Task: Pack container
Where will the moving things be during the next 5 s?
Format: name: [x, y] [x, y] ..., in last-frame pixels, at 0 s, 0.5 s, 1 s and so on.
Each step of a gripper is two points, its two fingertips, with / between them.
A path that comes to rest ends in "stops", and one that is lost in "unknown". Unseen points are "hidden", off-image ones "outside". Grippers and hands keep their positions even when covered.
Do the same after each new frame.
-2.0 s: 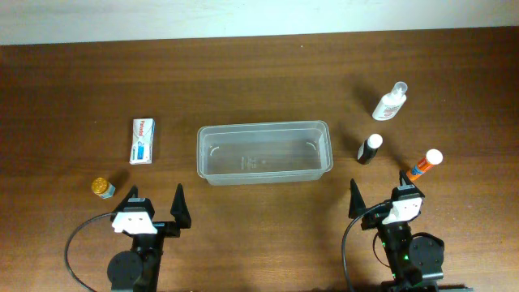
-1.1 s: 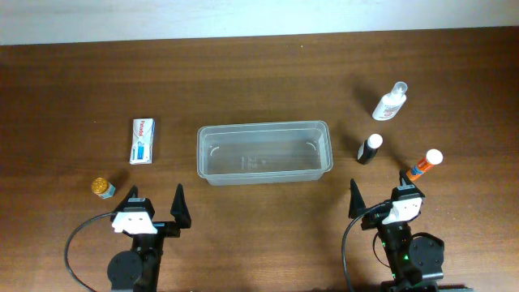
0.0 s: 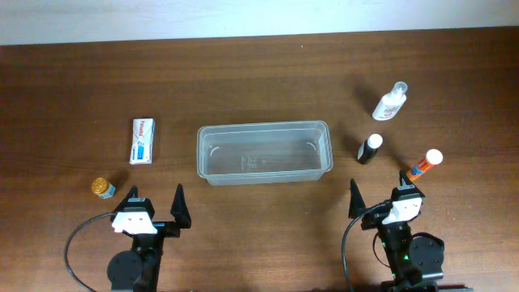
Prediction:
dark bottle with white cap: [370, 149] [370, 149] [370, 149] [370, 149] [370, 149] [370, 149] hidden [307, 145] stops
robot's left gripper: [134, 188]/[176, 186] [132, 190]/[175, 187] [127, 175]/[172, 168] [130, 170]/[174, 164] stops
robot's right gripper: [354, 181]/[395, 174] [356, 180]/[396, 175] [363, 153]/[407, 151] [362, 139]/[402, 145] [359, 147]/[375, 149] [365, 147]/[370, 148] [314, 130]/[319, 129] [303, 146]/[315, 144] [298, 119]/[324, 115] [391, 73]/[431, 80] [377, 85]/[412, 91]

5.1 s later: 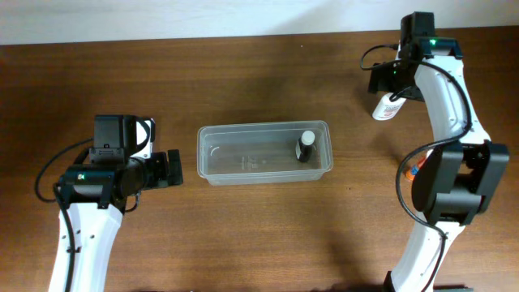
white bottle with clear cap: [390, 102] [388, 104] [387, 109] [335, 139] [293, 163] stops
orange tube with white cap: [424, 165] [424, 165] [424, 165] [424, 165] [424, 165] [424, 165] [424, 165] [423, 164] [422, 164] [409, 153] [339, 139]
robot's right gripper: [374, 88]/[408, 94] [387, 88]/[397, 89] [387, 94]/[392, 95] [320, 116]/[327, 114] [287, 153]/[292, 151] [279, 159]/[301, 149] [388, 111]/[429, 124] [407, 153]/[441, 170] [415, 159]/[423, 163] [416, 143]/[422, 145] [336, 135]/[342, 134]

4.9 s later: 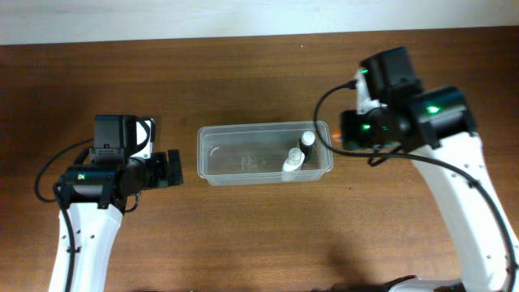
orange tube with white cap: [345, 134] [317, 159] [311, 165] stops
white Panadol box: [142, 141] [142, 141] [142, 141] [142, 141] [142, 141] [142, 144] [141, 146] [147, 96] [234, 136] [237, 153] [239, 155]
robot's left gripper: [132, 171]/[175, 165] [132, 171]/[175, 165] [132, 171]/[175, 165] [132, 171]/[175, 164] [84, 123]/[127, 108] [121, 151]/[155, 140] [135, 151]/[146, 147] [142, 98]/[155, 98] [226, 127]/[233, 137] [220, 128]/[236, 146] [39, 151]/[82, 126]
robot's right gripper: [346, 134]/[353, 134] [317, 154]/[323, 153] [310, 161]/[327, 158] [378, 120]/[413, 127] [400, 149]/[434, 162] stops

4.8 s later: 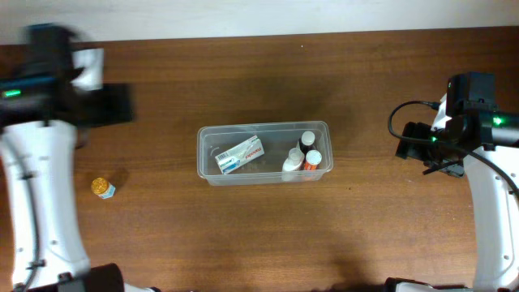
white Panadol box: [239, 155] [239, 155] [239, 155] [239, 155] [239, 155] [239, 155] [242, 164] [243, 170] stops
small jar with gold lid: [103, 188] [103, 188] [103, 188] [104, 188] hidden hidden hidden [216, 154] stops
robot's left gripper: [91, 110]/[141, 105] [66, 185]/[101, 160] [90, 201]/[115, 183] [98, 198]/[110, 189] [141, 135]/[157, 132] [211, 136]/[225, 140] [192, 133]/[230, 143] [114, 114]/[158, 102] [118, 139]/[165, 133] [120, 218]/[167, 212] [121, 223]/[168, 217]
robot's right gripper: [400, 149]/[433, 161] [400, 149]/[433, 161] [400, 149]/[433, 161] [400, 149]/[433, 161] [400, 148]/[433, 161] [399, 148]/[433, 161] [395, 146]/[429, 157] [347, 102]/[390, 101] [367, 135]/[414, 135] [361, 208]/[402, 209] [366, 211]/[408, 211]

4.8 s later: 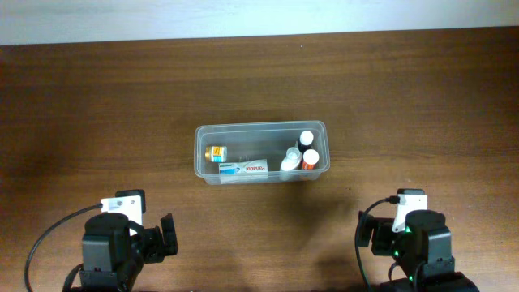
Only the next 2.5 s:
robot's left gripper: [121, 223]/[168, 217] [121, 223]/[168, 217] [121, 223]/[168, 217] [120, 224]/[168, 218] [127, 188]/[173, 187] [129, 187]/[175, 188]
robot's right gripper: [360, 213]/[401, 215] [365, 179]/[411, 173] [359, 180]/[403, 173] stops

